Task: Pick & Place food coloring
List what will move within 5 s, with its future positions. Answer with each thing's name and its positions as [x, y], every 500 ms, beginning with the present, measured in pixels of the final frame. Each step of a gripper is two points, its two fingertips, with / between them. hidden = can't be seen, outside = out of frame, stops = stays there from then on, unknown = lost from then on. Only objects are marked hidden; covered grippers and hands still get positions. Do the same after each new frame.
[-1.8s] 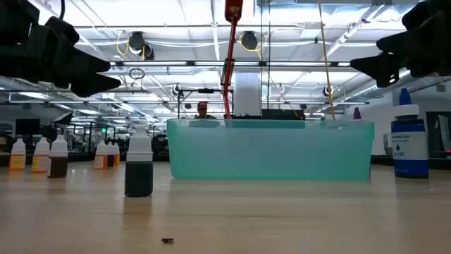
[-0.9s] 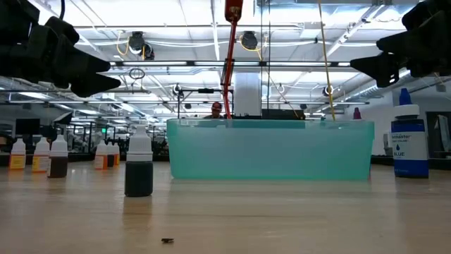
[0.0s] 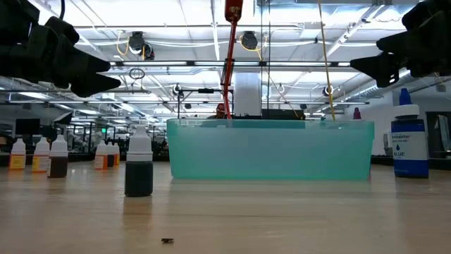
robot's left gripper: [123, 82]/[112, 66] [123, 82]/[112, 66] [123, 82]/[112, 66] [123, 82]/[112, 66] [123, 82]/[112, 66] [123, 82]/[112, 66] [123, 82]/[112, 66] [123, 82]/[112, 66] [123, 82]/[112, 66] [124, 77]/[117, 50] [109, 100]/[124, 79]

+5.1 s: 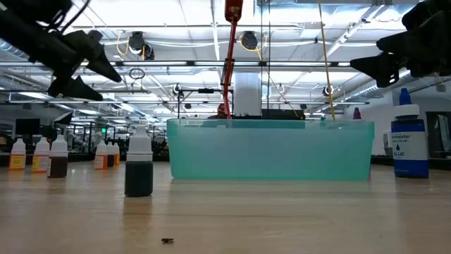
yellow food coloring bottle: [116, 155] [116, 155] [116, 155] [116, 155] [116, 155] [115, 155] [115, 155] [125, 144] [176, 93] [232, 89] hidden
robot's left gripper: [107, 100]/[124, 83] [116, 126]/[133, 119] [107, 153]/[122, 156] [105, 157]/[119, 163] [110, 157]/[124, 162] [115, 159]/[124, 162] [116, 160]/[120, 161] [113, 160]/[115, 161] [162, 93]/[163, 93] [242, 90]/[241, 91] [253, 142]/[251, 143]

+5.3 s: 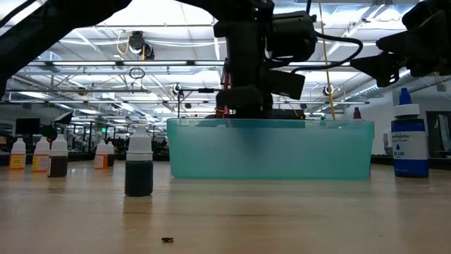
robot's left gripper: [255, 157]/[253, 158] [255, 162]/[252, 164] [216, 93]/[213, 90] [159, 119]/[157, 119] [147, 144]/[143, 146] [149, 156]/[144, 159] [146, 159]/[143, 162] [147, 158]/[144, 162] [144, 157]/[142, 158] [211, 64]/[210, 64] [236, 124]/[232, 124]

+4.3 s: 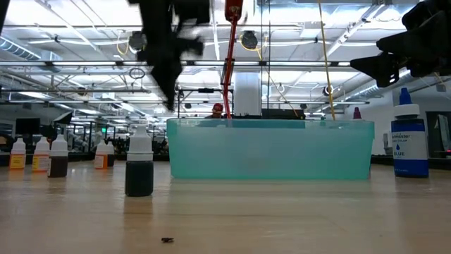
dark food coloring bottle: [110, 155] [110, 155] [110, 155] [110, 155] [110, 155] [110, 155] [110, 155] [110, 155] [110, 155] [110, 155] [158, 136]
robot's left gripper: [176, 103]/[175, 104] [237, 91]/[234, 93] [243, 148]/[240, 149] [239, 161]/[234, 163] [230, 131]/[222, 132] [167, 117]/[165, 114] [113, 142]/[123, 143] [105, 155]/[114, 158] [108, 157]/[117, 159] [106, 157]/[112, 159] [125, 148]/[127, 148]

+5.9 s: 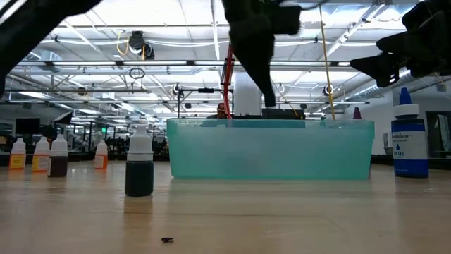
robot's left gripper: [271, 95]/[270, 95] [275, 139]/[275, 140] [274, 156]/[274, 157] [283, 139]/[284, 140] [209, 88]/[207, 83] [136, 115]/[138, 112] [111, 139]/[112, 140] [99, 148]/[102, 151] [96, 158]/[99, 160] [103, 159]/[106, 161] [102, 159]/[105, 161]

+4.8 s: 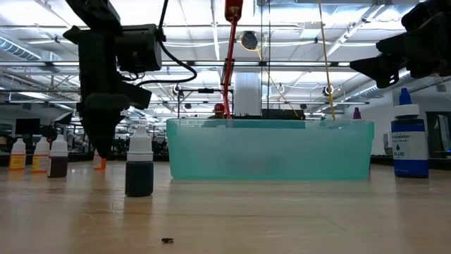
orange food coloring bottle: [99, 155] [99, 155] [125, 130] [209, 76] hidden hidden hidden hidden hidden hidden hidden
robot's left gripper: [103, 159]/[106, 161] [103, 159]/[104, 161] [132, 132]/[132, 132] [225, 84]/[225, 84] [246, 138]/[245, 139] [249, 148]/[248, 149] [248, 159]/[247, 159] [255, 143]/[253, 145] [176, 97]/[175, 97] [51, 116]/[70, 115] [30, 132]/[52, 132]

